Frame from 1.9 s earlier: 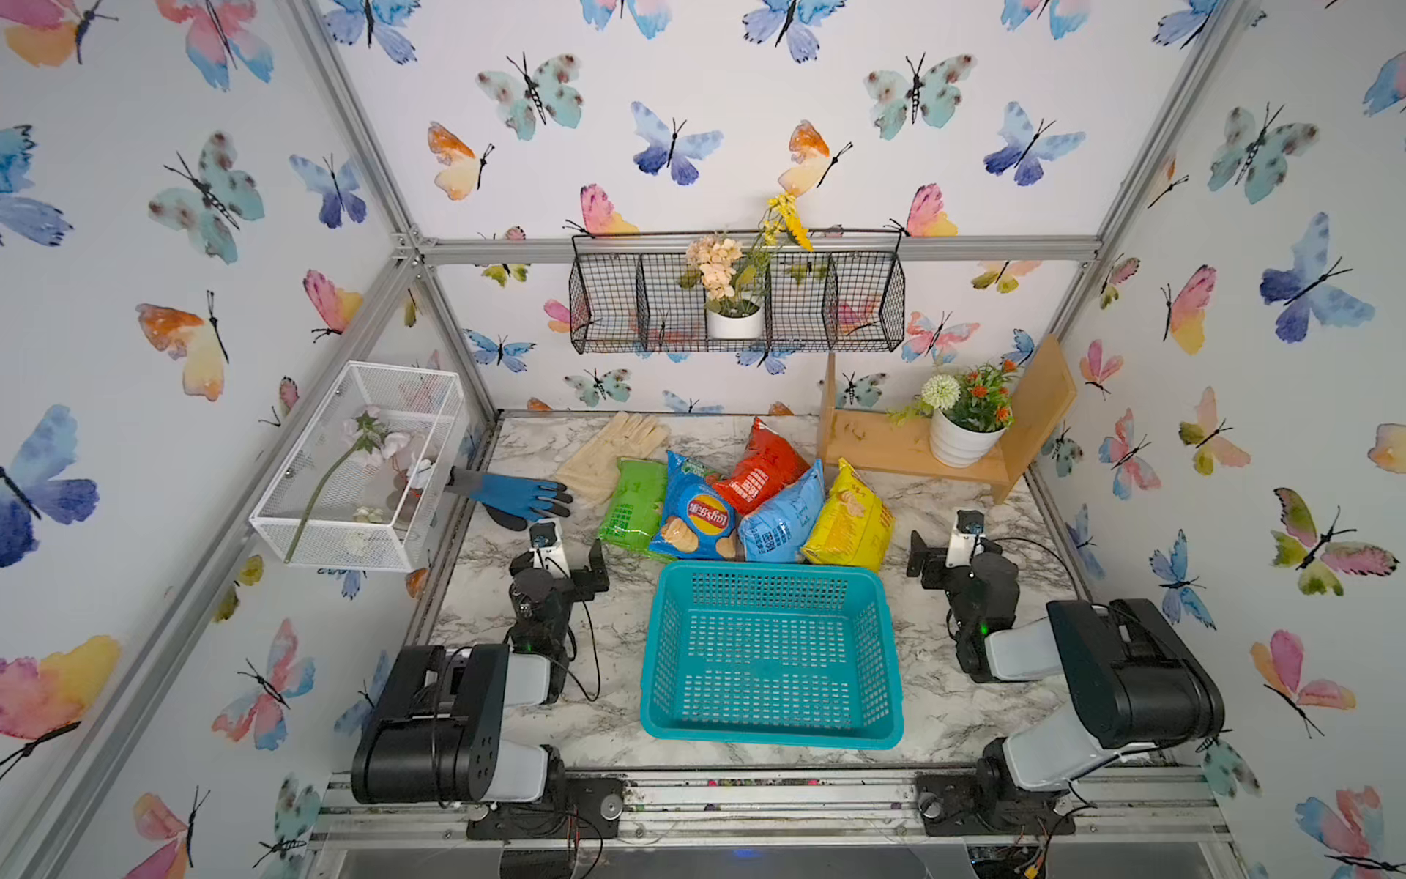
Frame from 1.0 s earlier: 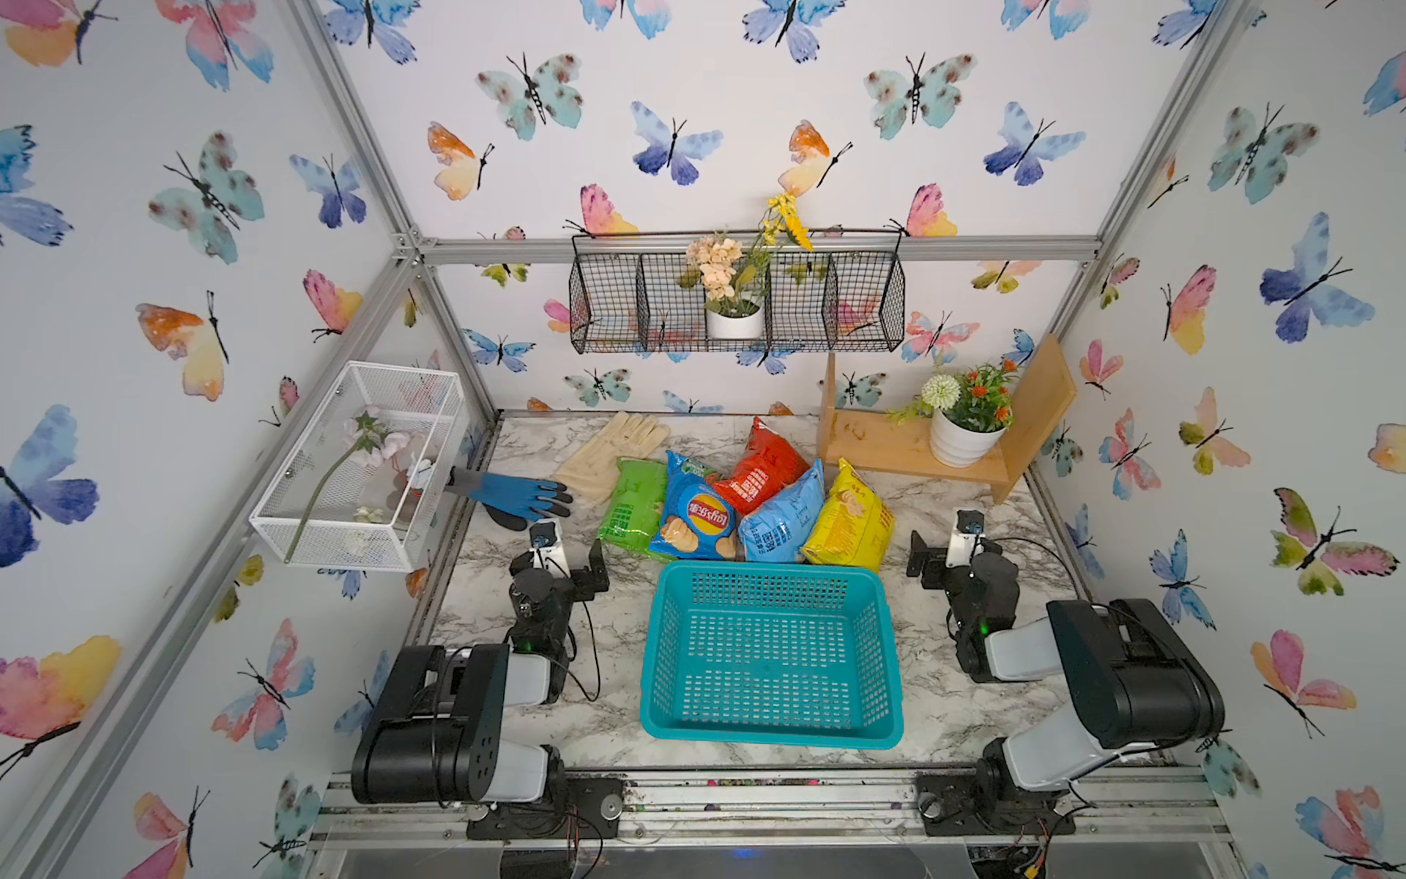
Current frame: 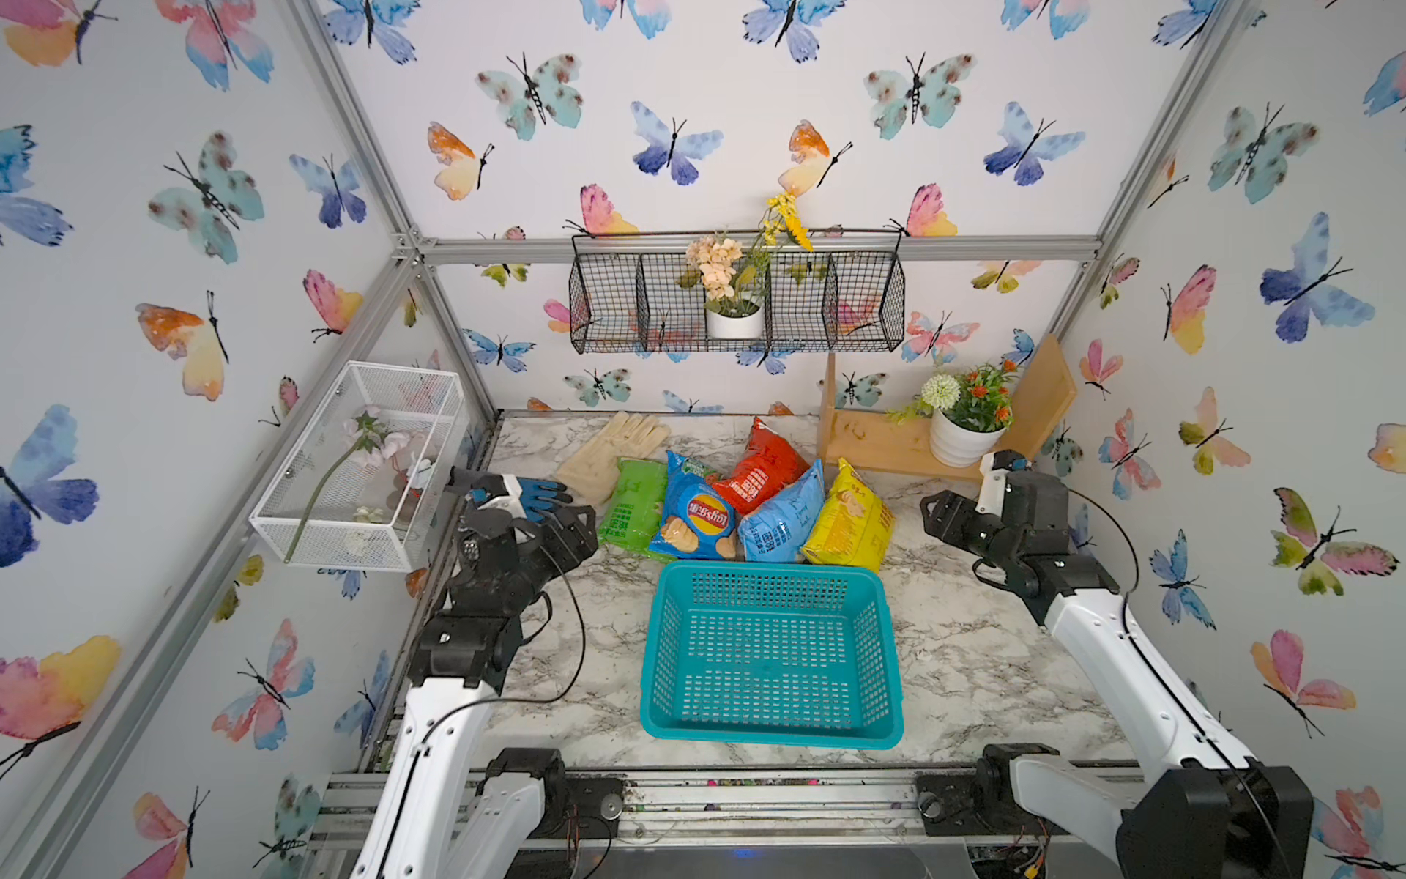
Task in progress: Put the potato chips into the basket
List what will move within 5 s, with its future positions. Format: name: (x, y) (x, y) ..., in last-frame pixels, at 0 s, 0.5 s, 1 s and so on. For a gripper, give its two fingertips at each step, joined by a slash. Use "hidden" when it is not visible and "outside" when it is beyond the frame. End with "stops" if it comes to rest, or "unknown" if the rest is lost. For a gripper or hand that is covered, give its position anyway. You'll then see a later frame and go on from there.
light blue chip bag: (782, 516) (782, 516) (782, 516) (782, 516) (782, 516) (782, 516) (780, 499) (774, 483) (736, 479) (682, 493) (667, 498)
robot's left gripper: (550, 532)/(592, 510) (579, 580)/(616, 564) (676, 540)/(715, 540) (703, 522)/(740, 528) (716, 522)/(750, 530) (731, 524)/(749, 528) (749, 505)/(751, 505) (754, 468)/(756, 468) (725, 458)/(726, 458) (671, 464)/(673, 463) (651, 465)/(652, 463)
robot's right gripper: (926, 496)/(958, 510) (886, 509)/(913, 514) (881, 523)/(908, 526) (888, 537)/(915, 539) (888, 541)/(916, 543) (889, 544)/(916, 546) (889, 545)/(916, 547) (885, 533)/(912, 534) (865, 516)/(884, 514) (747, 551)/(768, 534) (677, 590)/(705, 564)

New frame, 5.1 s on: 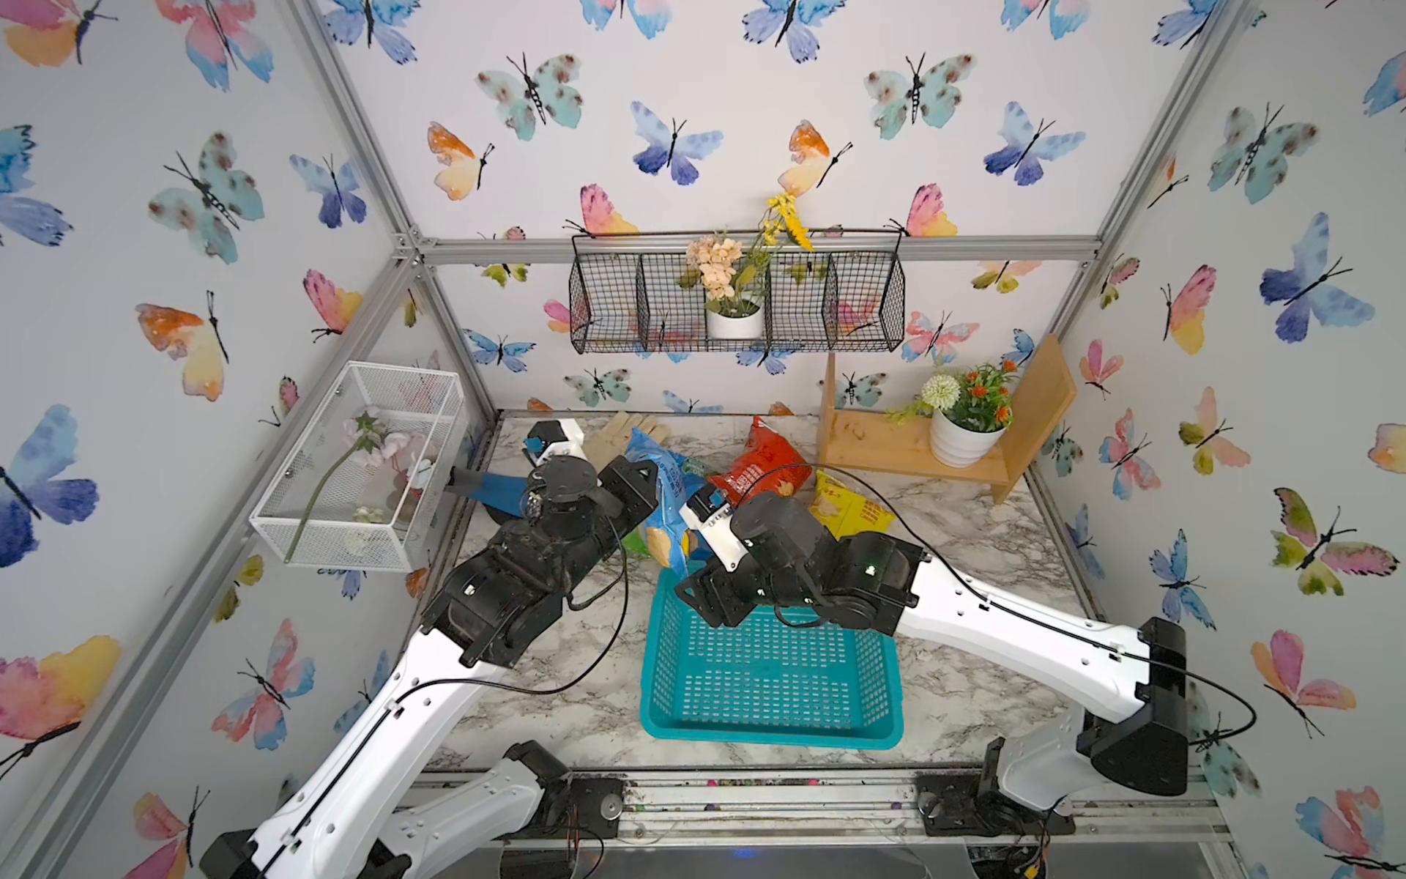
light blue chip bag: (666, 499) (654, 503) (654, 512) (664, 523) (736, 552) (800, 624) (836, 650) (853, 646) (870, 642) (858, 642) (838, 644)
robot's left gripper: (650, 467)/(651, 466) (641, 474)/(642, 473) (638, 479)/(639, 478) (625, 489)/(645, 466) (613, 495)/(651, 464) (698, 583)/(723, 575) (774, 630)/(793, 627) (809, 657)/(823, 657) (806, 663)/(836, 662) (780, 652)/(821, 649) (773, 640)/(807, 638)
robot's right gripper: (673, 585)/(703, 560) (667, 569)/(697, 547) (650, 578)/(677, 557) (664, 565)/(666, 563) (725, 580)/(727, 579) (796, 650)/(797, 649) (831, 671)/(834, 670) (856, 681)/(866, 679) (853, 663)/(892, 658) (846, 645)/(892, 639) (847, 640)/(894, 632)

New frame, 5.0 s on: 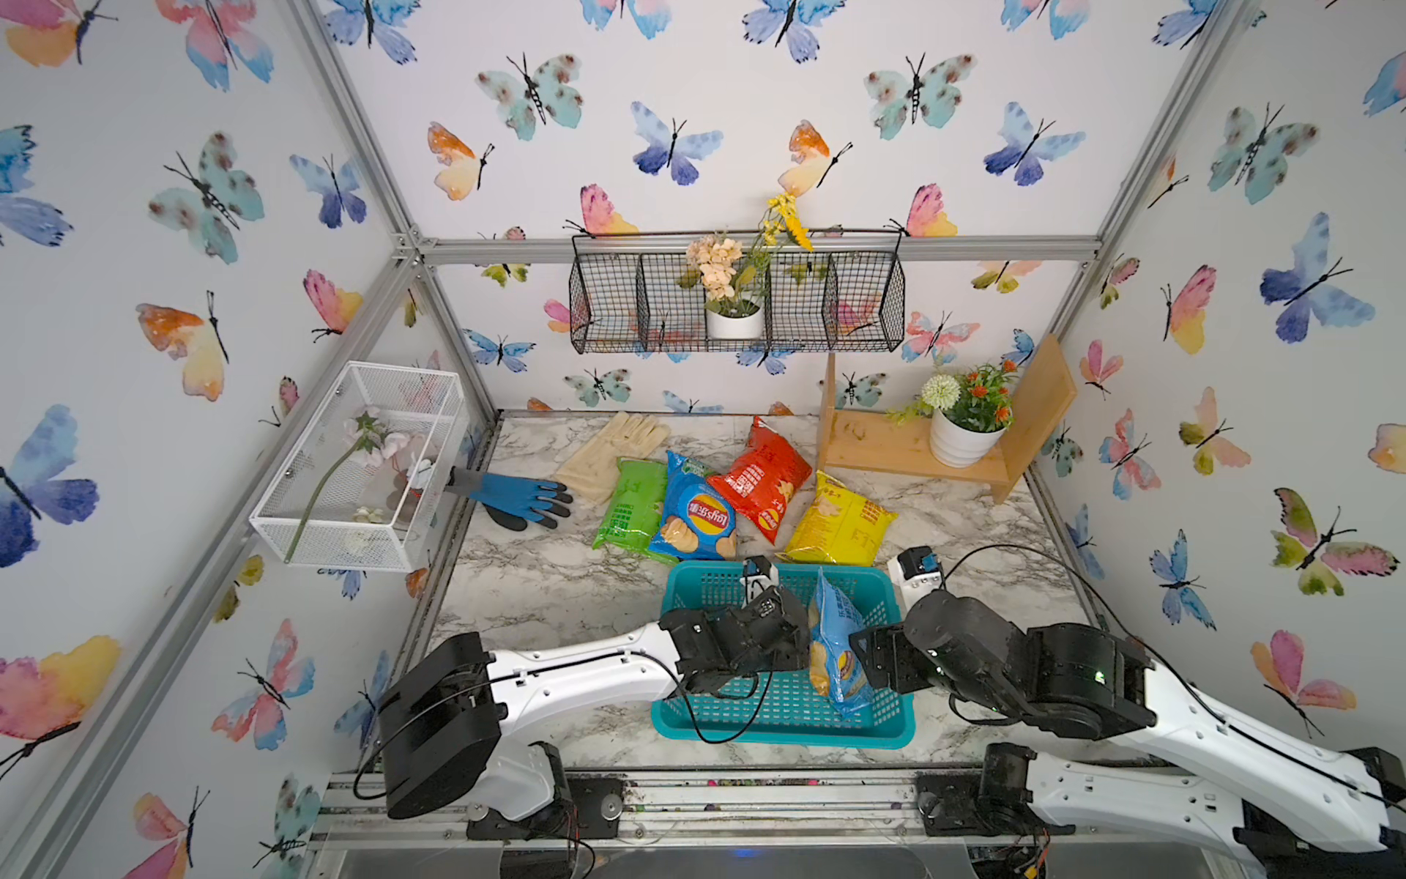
light blue chip bag: (837, 644) (866, 650) stops
robot's left gripper: (774, 639)/(808, 638) (822, 629)/(852, 631) (830, 634)/(859, 635) (832, 635)/(861, 636) (830, 637)/(865, 639) (780, 609)/(826, 605) (658, 537)/(698, 521) (629, 555)/(663, 540) (646, 542)/(671, 533) (664, 540)/(666, 539) (658, 492)/(659, 492)
robot's right gripper: (846, 640)/(893, 632) (845, 637)/(886, 630) (866, 642)/(887, 640) (886, 639)/(887, 639) (889, 639)/(904, 639) (867, 619)/(917, 617) (850, 592)/(902, 584) (798, 578)/(848, 564) (803, 578)/(851, 564) (805, 578)/(852, 563) (767, 585)/(812, 564)

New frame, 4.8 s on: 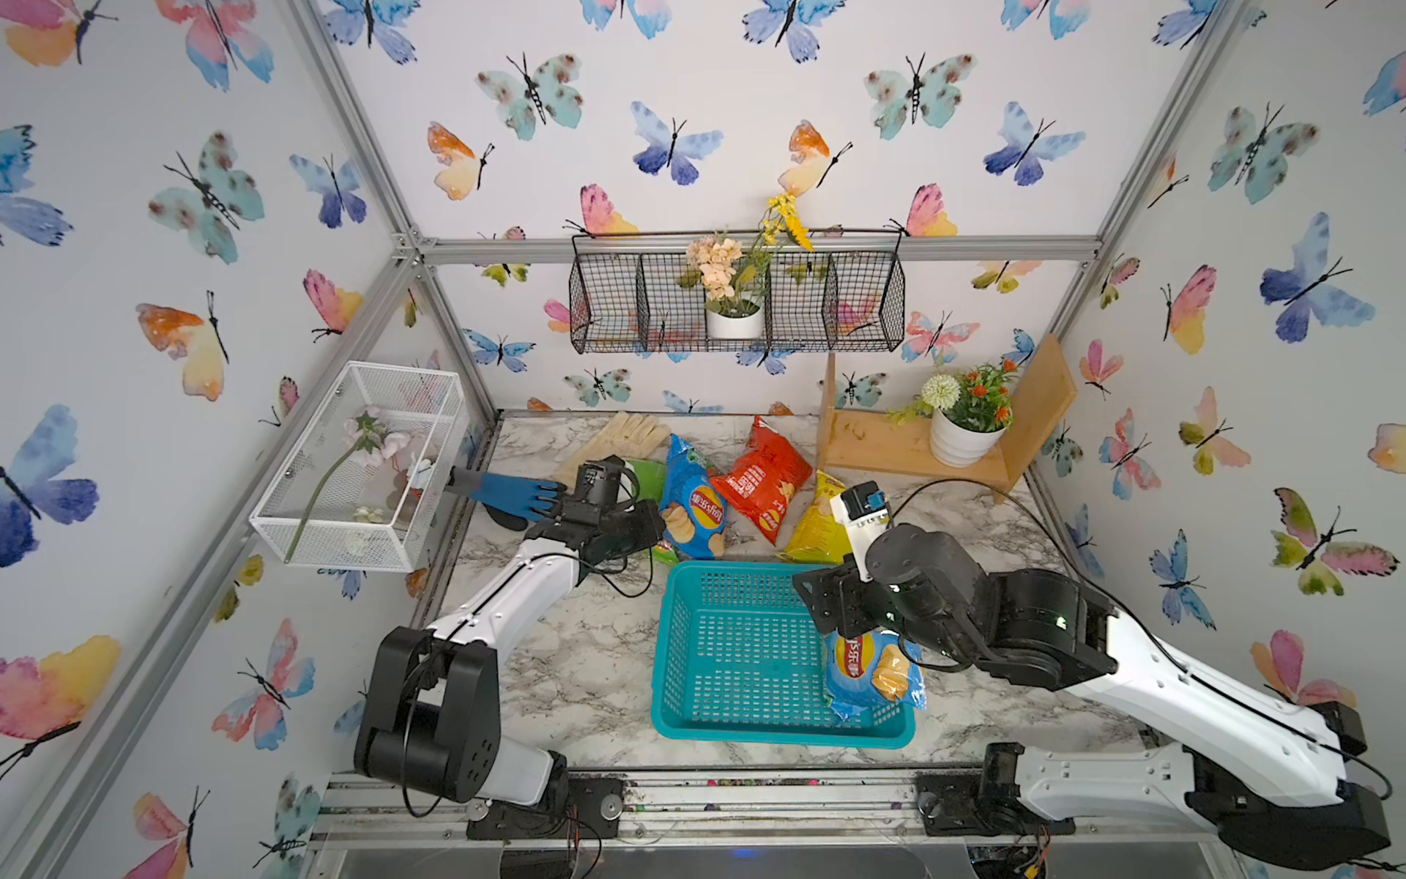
dark blue chip bag: (692, 503) (679, 488) (684, 505) (689, 523) (690, 529) (690, 539) (688, 552) (762, 558) (793, 620) (813, 643) (821, 645)
robot's left gripper: (661, 524)/(662, 523) (657, 462)/(658, 462) (661, 471)/(663, 470) (679, 493)/(680, 492) (681, 498)/(682, 497) (683, 500)/(684, 500) (676, 507)/(692, 496) (661, 498)/(684, 487) (702, 600)/(728, 596) (740, 616)/(765, 616) (765, 637)/(787, 639)
robot's right gripper: (793, 579)/(840, 562) (731, 575)/(773, 550) (718, 550)/(754, 522) (718, 548)/(750, 520) (716, 554)/(742, 529) (717, 552)/(725, 544) (716, 559)/(717, 559) (768, 574)/(769, 574) (801, 634)/(802, 634) (812, 666)/(812, 666) (832, 641)/(832, 641)

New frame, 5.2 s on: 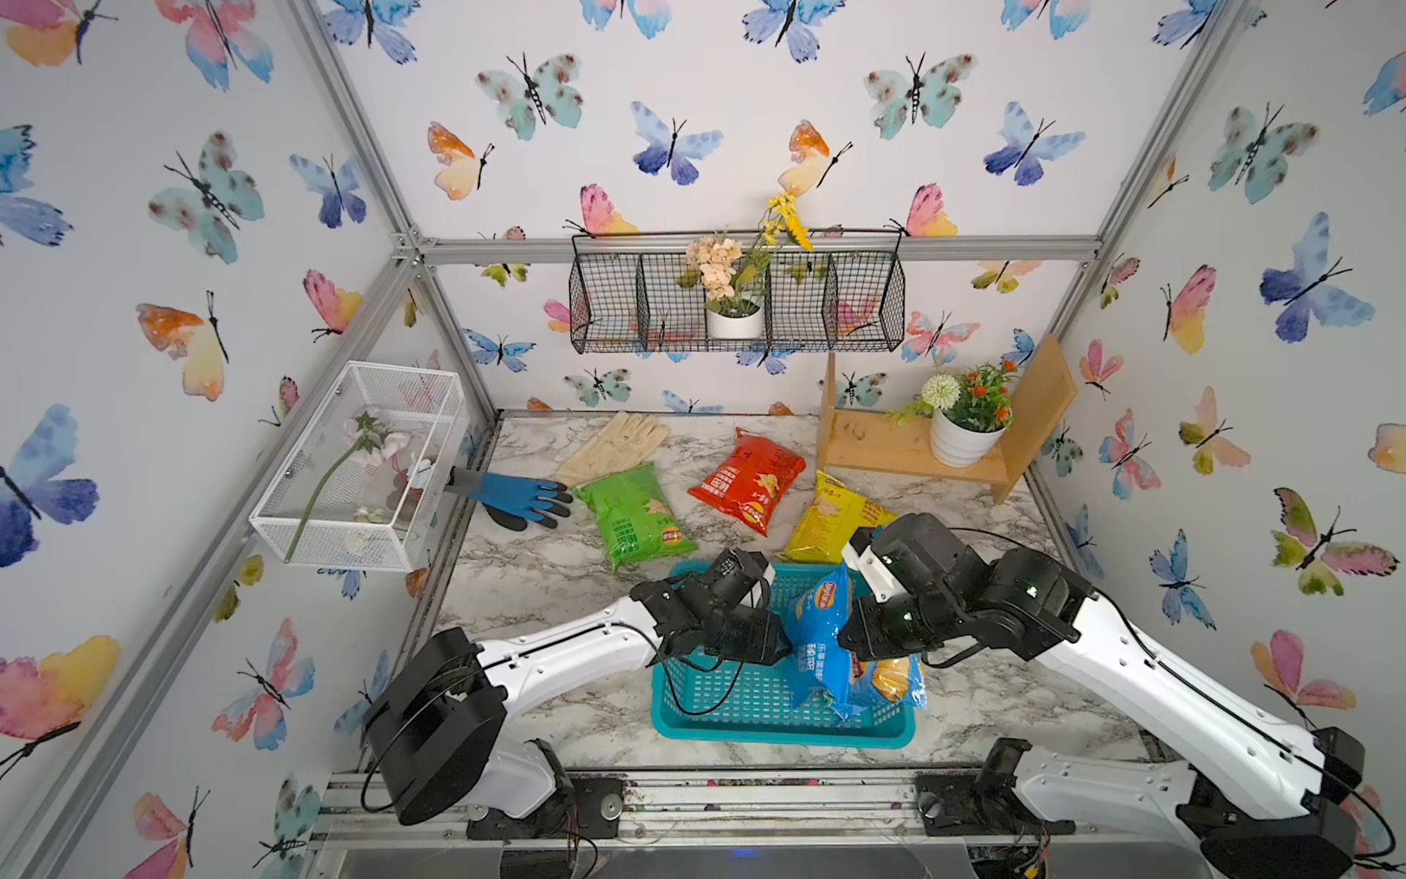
green chip bag: (635, 514) (635, 514) (635, 514) (635, 514) (635, 514) (635, 514) (635, 514) (632, 511) (626, 506) (627, 494) (645, 483)
robot's left gripper: (767, 645)/(789, 648) (775, 652)/(797, 654) (753, 642)/(785, 645) (672, 567)/(707, 560) (594, 581)/(628, 566) (603, 577)/(632, 565) (607, 573)/(630, 564) (617, 556)/(618, 555) (613, 534)/(614, 534) (610, 481)/(611, 480) (616, 461)/(617, 460)
robot's right gripper: (834, 639)/(835, 639) (841, 625)/(868, 622) (854, 609)/(885, 603) (843, 567)/(879, 556) (823, 547)/(858, 535) (827, 547)/(862, 535) (827, 547)/(862, 535) (831, 548)/(866, 536) (824, 551)/(856, 539) (791, 556)/(818, 543) (763, 544)/(786, 531)

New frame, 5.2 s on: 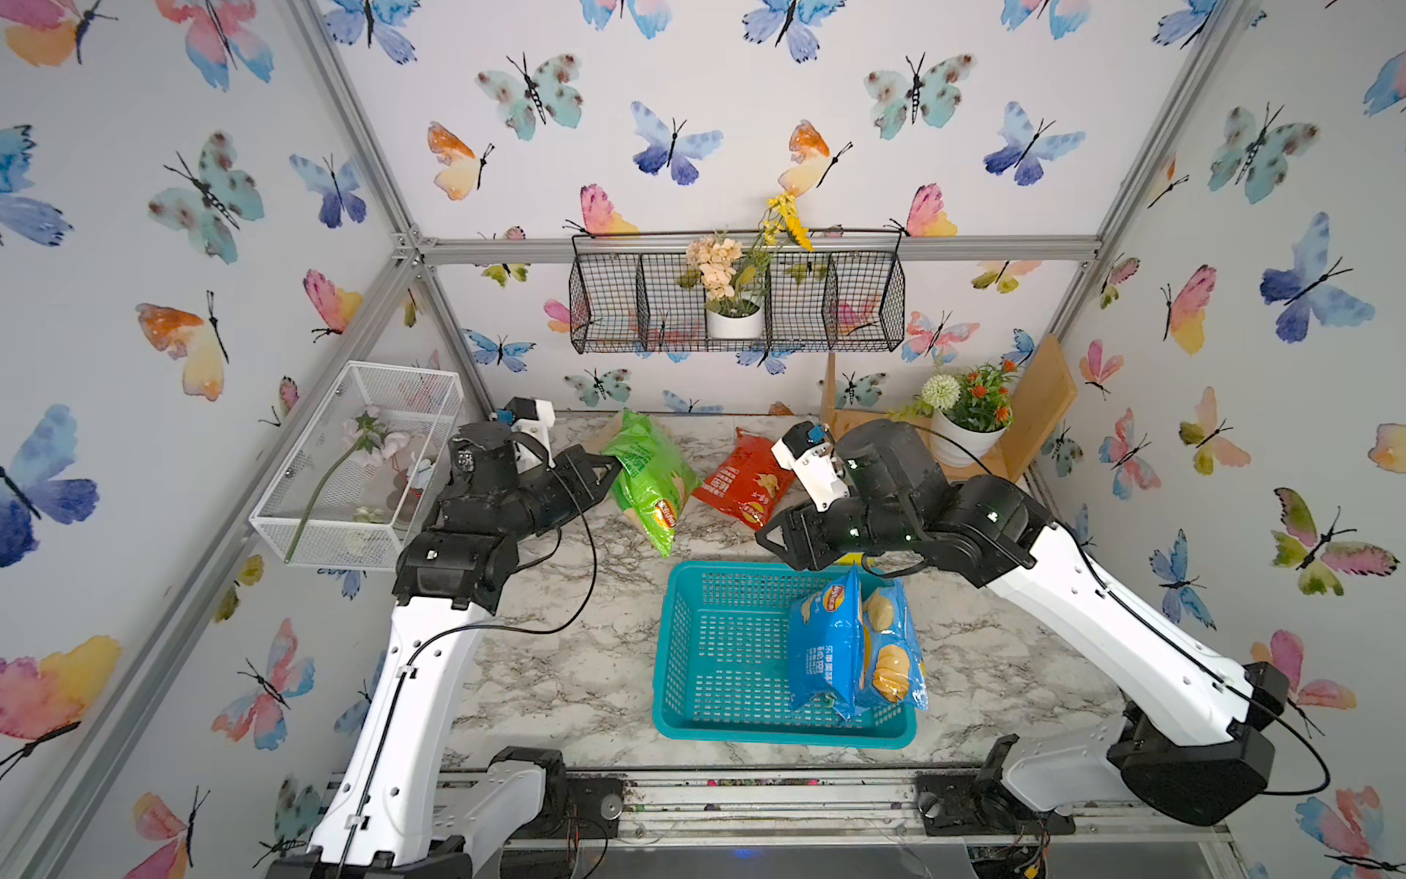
green chip bag: (653, 479) (618, 491) (611, 497) (609, 497) (612, 500) (630, 516) (675, 538) (752, 609) (774, 629) (773, 641) (771, 646)
robot's left gripper: (617, 463)/(618, 462) (588, 476)/(589, 475) (584, 483)/(585, 482) (583, 484)/(584, 483) (586, 490)/(587, 489) (573, 502)/(596, 468) (555, 507)/(581, 480) (620, 573)/(644, 556) (703, 613)/(728, 605) (728, 623)/(752, 615) (709, 619)/(737, 609)
robot's right gripper: (755, 536)/(779, 523) (688, 543)/(716, 521) (648, 577)/(677, 546) (636, 568)/(667, 537) (634, 556)/(654, 536) (639, 559)/(640, 558) (687, 569)/(688, 568) (746, 626)/(747, 625) (772, 643)/(773, 643) (782, 661)/(808, 654) (813, 610)/(849, 599)

